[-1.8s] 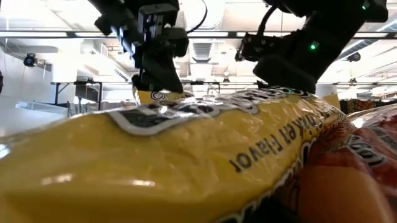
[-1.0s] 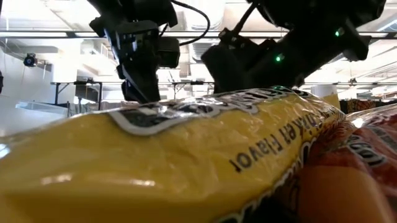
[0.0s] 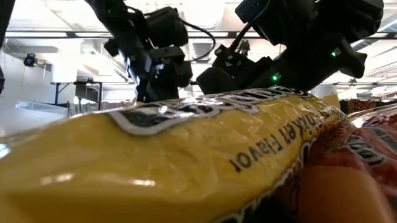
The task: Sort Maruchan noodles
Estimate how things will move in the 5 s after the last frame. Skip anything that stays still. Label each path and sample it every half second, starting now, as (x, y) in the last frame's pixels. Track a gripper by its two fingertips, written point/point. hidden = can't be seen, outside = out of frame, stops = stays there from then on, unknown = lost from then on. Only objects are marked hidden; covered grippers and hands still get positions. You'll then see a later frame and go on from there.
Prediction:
yellow noodle packet: hidden (166, 120) (150, 96) (86, 63) (14, 37) (3, 60) (1, 78) (4, 94) (6, 97) stops
robot's left gripper: (173, 134)/(180, 123) (174, 138)/(178, 128) (166, 109)/(167, 106) (78, 51)/(77, 49) outside outside outside outside (45, 70)/(25, 61) (49, 105)/(45, 109) (42, 115)/(36, 117)
robot's right gripper: (204, 166)/(209, 165) (211, 152)/(215, 151) (243, 147)/(248, 144) (256, 153)/(260, 147) (254, 152)/(257, 145) (253, 151)/(256, 145) (253, 151)/(256, 145) (253, 151)/(255, 145) (250, 150)/(253, 144) stops

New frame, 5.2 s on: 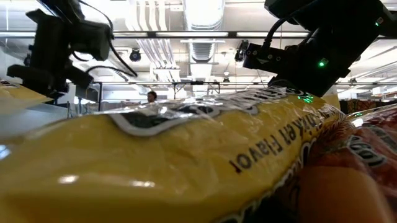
robot's left gripper: (40, 121)/(32, 123) (48, 132)/(38, 134) (125, 133)/(124, 130) (123, 118)/(124, 115) (132, 138)/(137, 132) (160, 130)/(164, 124) (137, 115)/(143, 111) (134, 113)/(140, 105) (138, 111)/(142, 104) (135, 133)/(142, 128) (151, 147)/(159, 147)
robot's right gripper: (249, 149)/(252, 143) (249, 150)/(250, 142) (249, 149)/(250, 142) (248, 149)/(249, 142) (246, 148)/(247, 141) (245, 148)/(247, 141) (243, 146)/(245, 139) (243, 146)/(244, 139) (242, 146)/(244, 139) (223, 132)/(229, 129) (207, 117)/(214, 119)

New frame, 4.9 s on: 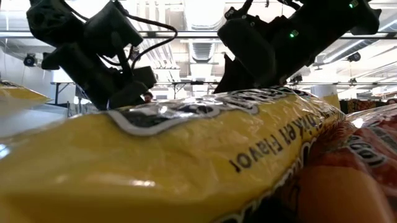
robot's left gripper: (150, 146)/(158, 145) (147, 153)/(152, 154) (147, 156)/(152, 158) (153, 158)/(156, 160) (157, 156)/(161, 157) (160, 153)/(165, 154) (164, 151)/(169, 151) (170, 156)/(176, 157) (177, 151)/(185, 152) (182, 130)/(192, 130) (169, 95)/(180, 96)
robot's right gripper: (206, 117)/(213, 119) (204, 92)/(211, 98) (218, 100)/(226, 108) (246, 117)/(256, 123) (247, 124)/(257, 138) (232, 119)/(243, 136) (224, 125)/(239, 146) (200, 123)/(215, 145) (206, 129)/(218, 149) (211, 135)/(217, 144) (213, 121)/(216, 128)

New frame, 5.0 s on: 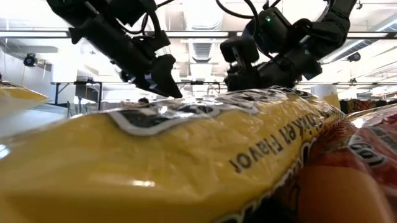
red noodle packet: hidden (257, 90) (311, 75) (326, 95) (324, 106) hidden hidden hidden hidden hidden hidden
robot's left gripper: (169, 95)/(180, 96) (164, 98)/(174, 101) (163, 99)/(173, 101) (163, 99)/(173, 101) (162, 100)/(172, 103) (161, 102)/(171, 105) stops
robot's right gripper: (213, 121)/(216, 128) (246, 91)/(249, 94) (304, 78)/(306, 77) (317, 97)/(316, 96) (317, 110)/(317, 108) (307, 111)/(307, 108) (294, 101)/(301, 100) (300, 91)/(305, 98) (395, 94)/outside outside outside

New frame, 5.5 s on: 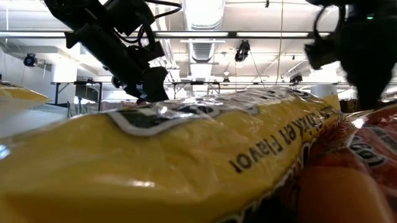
red and yellow noodle package: hidden hidden hidden hidden hidden hidden hidden (215, 98) (215, 100) (211, 92) (208, 87)
robot's left gripper: (160, 104)/(170, 106) (166, 101)/(177, 102) (191, 99)/(200, 82) (202, 127)/(215, 105) (209, 135)/(222, 112) (209, 135)/(222, 113) (215, 122)/(223, 104) (226, 107)/(232, 87) (227, 104)/(230, 94) (222, 77)/(225, 67) (198, 92)/(202, 88)
robot's right gripper: (366, 135)/(367, 135) (238, 82)/(242, 88) (317, 113)/(321, 114) (312, 126)/(315, 125) (290, 137)/(295, 137) (263, 146)/(268, 146) (266, 129)/(270, 130) (264, 130)/(268, 131) (274, 135)/(277, 136) (284, 124)/(287, 125) (272, 114)/(276, 116)

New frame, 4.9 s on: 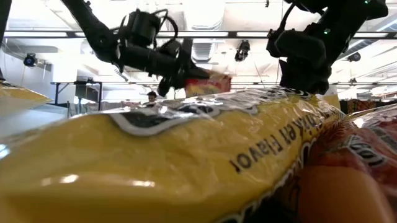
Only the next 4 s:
robot's left gripper: (204, 82)/(208, 77) (190, 101)/(195, 99) (185, 106)/(193, 104) (203, 93)/(207, 82) (207, 98)/(209, 77) (188, 127)/(196, 107) (187, 129)/(196, 109) (186, 131)/(196, 111) (190, 135)/(201, 116)
robot's right gripper: (273, 114)/(276, 116) (272, 114)/(276, 116) (271, 113)/(275, 116) (278, 114)/(282, 119) (270, 113)/(275, 118) (272, 126)/(277, 131) (263, 119)/(269, 125) (262, 143)/(268, 147) (264, 149)/(270, 153)

